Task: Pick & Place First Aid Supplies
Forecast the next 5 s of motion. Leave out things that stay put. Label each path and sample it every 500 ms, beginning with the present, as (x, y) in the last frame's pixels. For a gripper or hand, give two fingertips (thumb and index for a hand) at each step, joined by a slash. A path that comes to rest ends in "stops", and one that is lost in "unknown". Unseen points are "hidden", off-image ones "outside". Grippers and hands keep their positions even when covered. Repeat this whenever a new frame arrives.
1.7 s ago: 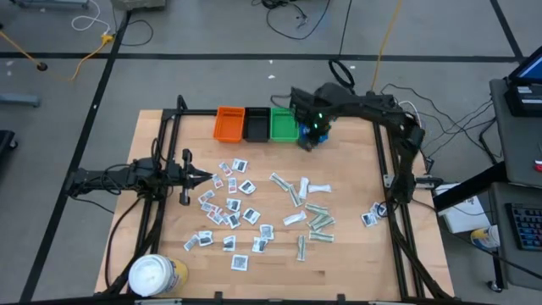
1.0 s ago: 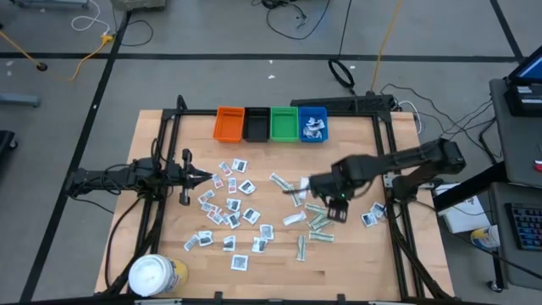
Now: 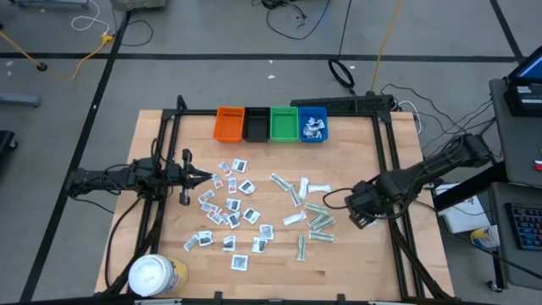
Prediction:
small square white packet: (369, 219) hidden hidden hidden hidden hidden hidden hidden hidden (314, 125) (313, 125)
human hand: outside outside outside outside outside outside (360, 286)/(391, 302) (351, 273)/(380, 291) (343, 265)/(368, 284) (339, 267)/(362, 284) (349, 298)/(371, 303)
robot's right gripper: (367, 217)/(372, 212) (364, 224)/(369, 220) (366, 226)/(366, 226) (360, 221)/(360, 221) (347, 207)/(347, 207) (343, 156)/(343, 156) (339, 135)/(339, 135) (320, 113)/(320, 113) (316, 123)/(316, 123) (314, 126)/(319, 123) (315, 125)/(323, 120)

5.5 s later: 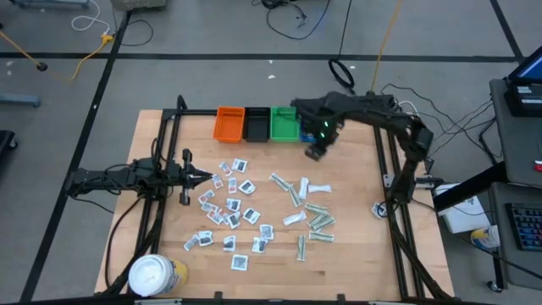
small square white packet: (379, 210) (379, 210) (379, 210) (379, 210) (378, 211) (372, 208) (367, 206) hidden hidden hidden hidden
robot's right gripper: (320, 153)/(325, 146) (366, 186)/(369, 176) (372, 199)/(374, 189) (369, 208)/(371, 198) (370, 214)/(375, 205) (368, 213)/(370, 210) (363, 205)/(363, 205) (352, 201)/(352, 201) (348, 185)/(348, 185) (352, 160)/(352, 160) (344, 148)/(344, 148)

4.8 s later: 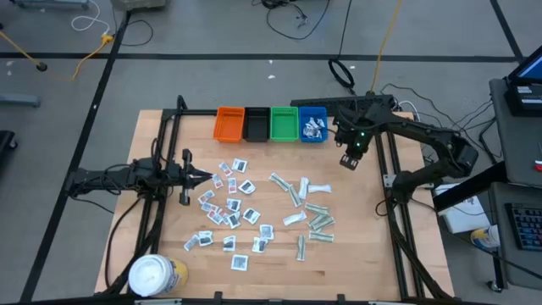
human hand: outside (349, 302)/(366, 303) (342, 283)/(364, 297) (335, 281)/(357, 296) (336, 287)/(358, 300) outside outside outside outside outside outside
robot's right gripper: (352, 155)/(352, 155) (326, 130)/(326, 130) (315, 118)/(315, 118) (310, 125)/(310, 124) (310, 130)/(315, 123) (313, 133)/(316, 125) (307, 145)/(309, 136) (309, 172)/(309, 162) (320, 184)/(320, 174) (317, 189)/(316, 180) (322, 193)/(321, 184)

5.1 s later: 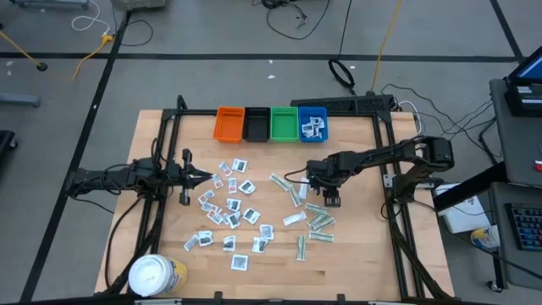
white wrapped bandage: (319, 188) (319, 188) (320, 181) (322, 159) (327, 140) (317, 131) (299, 125) (289, 125) (285, 128) (285, 129) hidden
human hand: outside outside outside outside outside outside (318, 295)/(338, 301) (305, 289)/(327, 298) (302, 289)/(323, 298) (307, 297)/(325, 301) outside
robot's right gripper: (323, 192)/(322, 183) (322, 186)/(322, 185) (325, 178)/(325, 178) (326, 161)/(326, 161) (335, 140)/(335, 140) (322, 129)/(322, 129) (294, 115)/(294, 115) (284, 119)/(284, 119) (286, 125)/(288, 124) (294, 130)/(298, 122) (303, 138)/(305, 130)

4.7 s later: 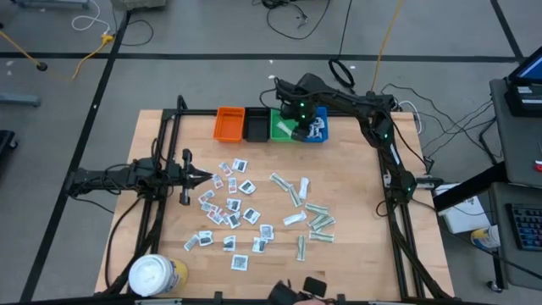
green-printed wrapped bandage: (302, 248) (302, 248) (302, 248) (302, 248) (302, 248) (302, 248) (302, 248) (307, 243) (315, 227) (321, 194) (321, 161)
robot's right gripper: (304, 135)/(307, 127) (300, 147)/(302, 139) (294, 171)/(295, 161) (297, 205)/(297, 194) (302, 229)/(306, 220) (301, 241)/(309, 235) (295, 245)/(302, 240) (300, 240)/(300, 240) (303, 229)/(303, 229) (311, 199)/(311, 199) (314, 155)/(314, 155)

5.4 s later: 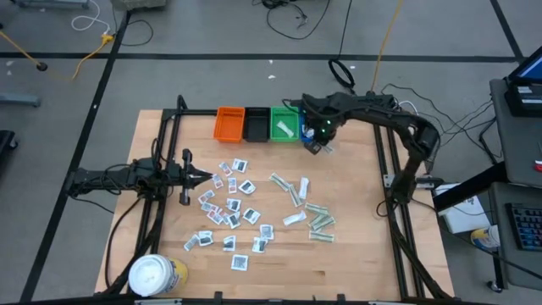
green-printed wrapped bandage: (323, 146) (298, 130) (284, 125) (284, 129) (284, 130) hidden (284, 130) stops
human hand: outside (307, 300)/(327, 303) (299, 287)/(325, 298) (300, 287)/(325, 299) outside outside outside outside outside outside outside
robot's right gripper: (318, 141)/(318, 141) (292, 123)/(292, 123) (282, 120)/(282, 120) (281, 121)/(284, 117) (299, 131)/(304, 126) (301, 154)/(306, 147) (318, 188)/(320, 180) (331, 215)/(332, 206) (324, 228)/(326, 219) (322, 235)/(324, 226) (323, 242)/(325, 234)

